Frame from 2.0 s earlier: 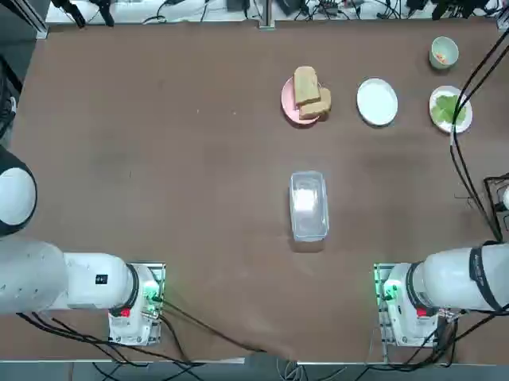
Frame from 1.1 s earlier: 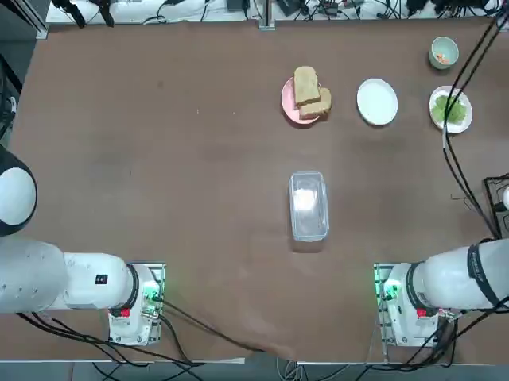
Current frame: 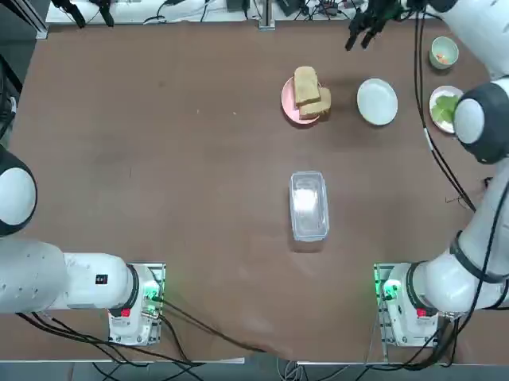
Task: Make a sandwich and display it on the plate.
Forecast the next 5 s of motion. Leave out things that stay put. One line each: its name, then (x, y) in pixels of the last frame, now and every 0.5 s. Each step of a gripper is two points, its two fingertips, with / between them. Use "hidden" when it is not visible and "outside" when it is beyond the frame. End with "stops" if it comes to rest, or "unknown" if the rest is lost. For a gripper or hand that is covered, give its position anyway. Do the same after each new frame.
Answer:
right gripper: (348, 49)/(363, 48) (332, 58)/(344, 60) (324, 53)/(336, 56) (312, 62)/(323, 63) (311, 65)/(320, 67) (309, 66)/(319, 69) (308, 66)/(317, 69) (307, 65)/(316, 69) (307, 68)/(315, 72) stops

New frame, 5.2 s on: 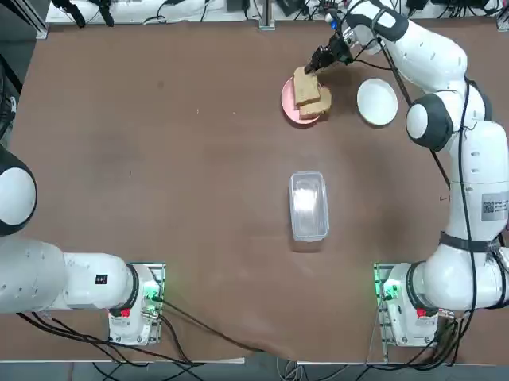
slice of bread: (306, 86) (306, 86) (313, 79) (321, 71) (334, 56) (363, 46) (381, 36) (389, 56) (388, 80) (382, 84) (374, 82)
right gripper: (305, 71)/(311, 73) (306, 71)/(310, 73) (313, 61)/(316, 63) (319, 50)/(322, 52) (331, 37)/(334, 38) (362, 25)/(365, 25) (384, 17)/(388, 17) (394, 37)/(398, 38) (394, 61)/(398, 63) (389, 67)/(393, 69) (384, 67)/(388, 70)

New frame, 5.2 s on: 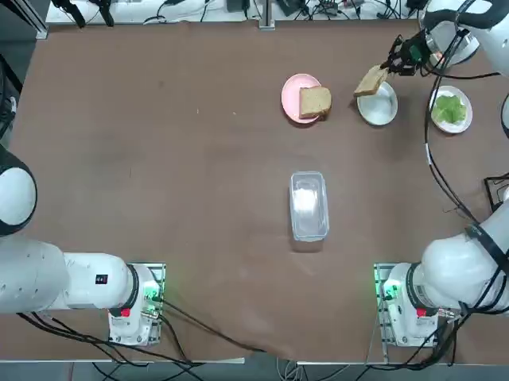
slice of bread: (371, 81) (371, 80) (374, 85) (374, 87) (374, 89) (374, 93) (375, 98) stops
right gripper: (381, 67)/(385, 71) (382, 66)/(386, 70) (384, 70)/(388, 74) (384, 72)/(389, 77) (384, 72)/(391, 81) (395, 63)/(405, 74) (409, 52)/(424, 63) (420, 45)/(439, 53) (424, 52)/(444, 49) (426, 58)/(441, 51) (427, 63)/(436, 57)

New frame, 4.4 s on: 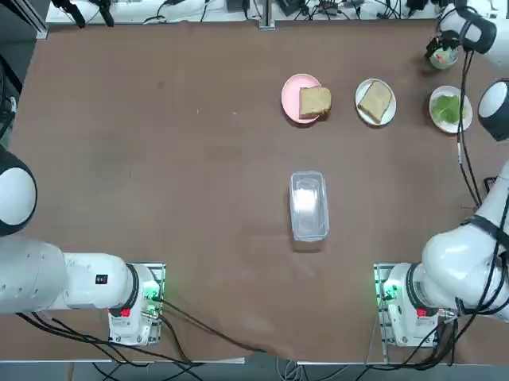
small green bowl: (444, 52) (444, 52) (445, 52) (449, 37) (409, 52) (383, 73) (376, 80) (375, 80) (376, 82) stops
small orange shrimp pieces: (441, 58) (441, 58) (444, 57) (449, 44) hidden hidden hidden hidden hidden hidden hidden
right gripper: (426, 56)/(443, 49) (425, 64)/(437, 57) (430, 60)/(435, 57) (430, 44)/(434, 41) (395, 49)/(399, 48) (374, 62)/(378, 61) (367, 67)/(371, 67) (371, 64)/(375, 66) (375, 64)/(378, 68) (378, 66)/(381, 70) (381, 64)/(383, 69)

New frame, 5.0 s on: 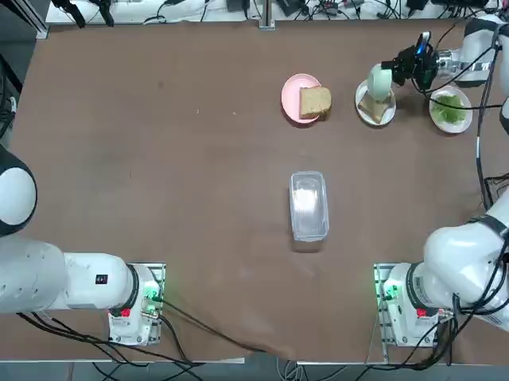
small green bowl: (379, 82) (382, 81) (386, 80) (398, 72) (416, 55) (437, 44) (443, 45) (444, 49) stops
right gripper: (381, 64)/(383, 69) (385, 63)/(386, 68) (390, 62)/(391, 66) (398, 58)/(400, 62) (408, 52)/(411, 51) (422, 52)/(426, 50) (427, 56)/(431, 52) (428, 59)/(433, 56) (433, 56)/(437, 54) (447, 57)/(451, 56) (452, 89)/(455, 88)

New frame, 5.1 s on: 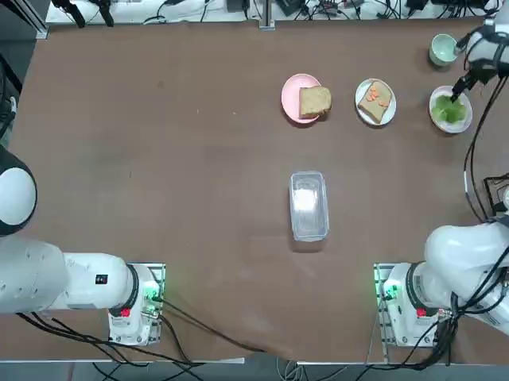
green lettuce leaf: (449, 110) (449, 110) (449, 110) (449, 110) (456, 108) (463, 106) (454, 74) (421, 65) (393, 69) (378, 78) (378, 87)
right gripper: (452, 100)/(455, 99) (447, 116)/(451, 114) (447, 117)/(451, 116) (447, 120)/(450, 120) (458, 113)/(460, 113) (468, 106)/(471, 107) (459, 75)/(462, 76) (424, 66)/(426, 67) (396, 69)/(398, 69) (381, 77)/(383, 78) (382, 85)/(384, 86)

